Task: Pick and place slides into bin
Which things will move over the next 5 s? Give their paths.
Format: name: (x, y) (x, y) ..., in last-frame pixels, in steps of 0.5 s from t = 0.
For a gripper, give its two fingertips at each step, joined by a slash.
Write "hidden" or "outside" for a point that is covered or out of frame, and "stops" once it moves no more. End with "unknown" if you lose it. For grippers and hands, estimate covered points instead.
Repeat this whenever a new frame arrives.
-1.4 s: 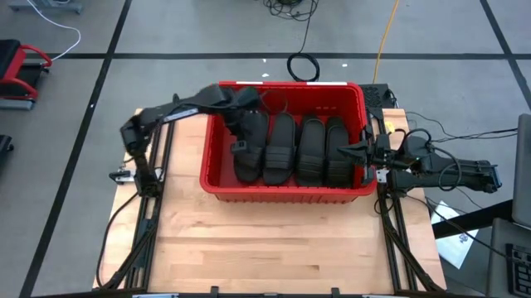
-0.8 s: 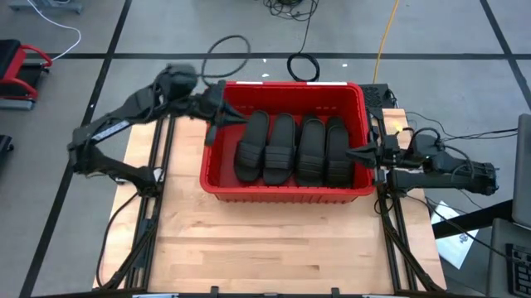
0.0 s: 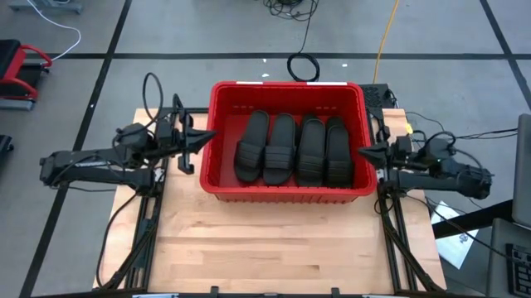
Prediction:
robot's right gripper: (358, 150)/(358, 150) (356, 155)/(356, 155) (353, 158)/(353, 158) stops

